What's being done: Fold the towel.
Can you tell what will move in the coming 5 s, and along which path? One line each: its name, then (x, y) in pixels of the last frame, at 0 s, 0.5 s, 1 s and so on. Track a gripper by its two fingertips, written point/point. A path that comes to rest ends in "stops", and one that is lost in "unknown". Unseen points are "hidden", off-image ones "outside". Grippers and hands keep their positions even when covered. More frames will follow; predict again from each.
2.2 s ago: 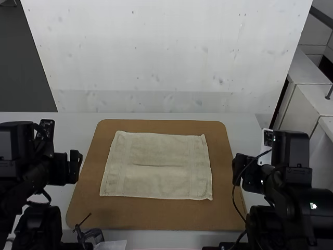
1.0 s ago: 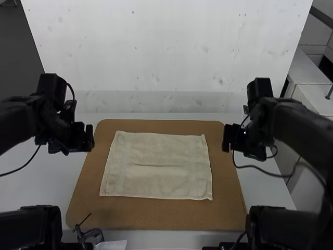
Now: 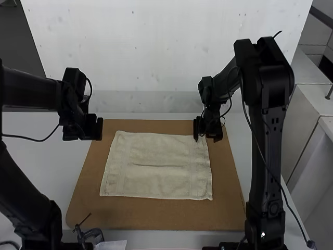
beige towel: (158, 166) (158, 166) (158, 166) (158, 166) (158, 166) (161, 153) (163, 144) (164, 154) (164, 162) (164, 166) (164, 166)
left gripper: (100, 139)/(79, 139) (105, 139)/(84, 139) (119, 136)/(99, 136) (121, 136)/(116, 136) (122, 137)/(120, 137) (121, 123)/(119, 123) (119, 118)/(117, 118) (117, 137)/(115, 137) (115, 154)/(113, 154) (114, 162)/(112, 162) (117, 160)/(115, 160)
right gripper: (196, 142)/(215, 142) (200, 141)/(204, 141) (200, 141)/(202, 141) (200, 141)/(202, 141) (201, 139)/(203, 139) (202, 122)/(204, 122) (203, 112)/(205, 112) (209, 133)/(211, 133) (214, 150)/(216, 150) (213, 155)/(215, 155) (211, 155)/(213, 155)

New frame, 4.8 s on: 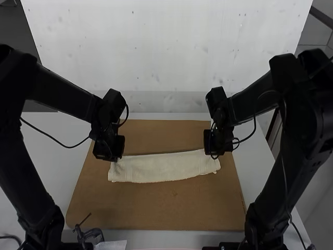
beige towel: (164, 167) (164, 166) (164, 165) (164, 165) (163, 166) (163, 166) (170, 164) (179, 161) (183, 159) (178, 159) (173, 157)
left gripper: (117, 161)/(114, 161) (118, 158)/(116, 158) (119, 154)/(116, 154) (121, 150)/(108, 150) (120, 143)/(102, 144) (118, 134)/(97, 137) (117, 129)/(94, 134) (115, 129)/(92, 133) (114, 130)/(91, 134) (106, 129)/(83, 134) (104, 134)/(81, 139)
right gripper: (212, 156)/(214, 156) (210, 154)/(212, 154) (209, 153)/(211, 153) (208, 153)/(210, 153) (208, 155)/(211, 155) (208, 158)/(212, 159) (216, 156)/(220, 157) (218, 149)/(222, 150) (202, 140)/(206, 141) (178, 143)/(182, 143) (160, 142)/(164, 141)

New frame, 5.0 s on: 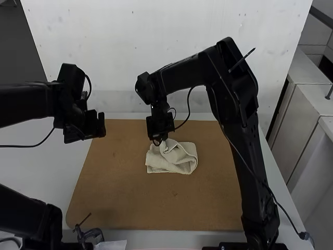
left gripper: (104, 134)/(81, 139) (103, 139)/(80, 143) (103, 139)/(80, 144) (103, 140)/(80, 144) (102, 143)/(80, 147) (102, 143)/(80, 147) (102, 140)/(79, 144) (98, 132)/(77, 134) (94, 125)/(74, 127) (86, 116)/(70, 119) (72, 109)/(60, 112)
right gripper: (160, 142)/(164, 141) (156, 144)/(160, 143) (157, 149)/(161, 148) (153, 153)/(157, 152) (145, 159)/(149, 158) (144, 153)/(155, 149) (177, 108)/(199, 108) (217, 124)/(237, 127) (237, 134)/(254, 138) (242, 134)/(256, 138) (243, 130)/(255, 134)

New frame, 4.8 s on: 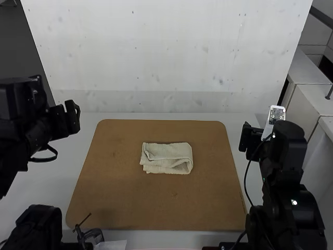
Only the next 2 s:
left gripper: (79, 108)/(66, 111) (62, 110)/(51, 114) (70, 135)/(62, 136) (76, 155)/(70, 154) (76, 155)/(70, 154)
right gripper: (243, 130)/(255, 134) (243, 130)/(255, 134) (241, 148)/(251, 151) (239, 162)/(246, 164) (236, 162)/(242, 163)

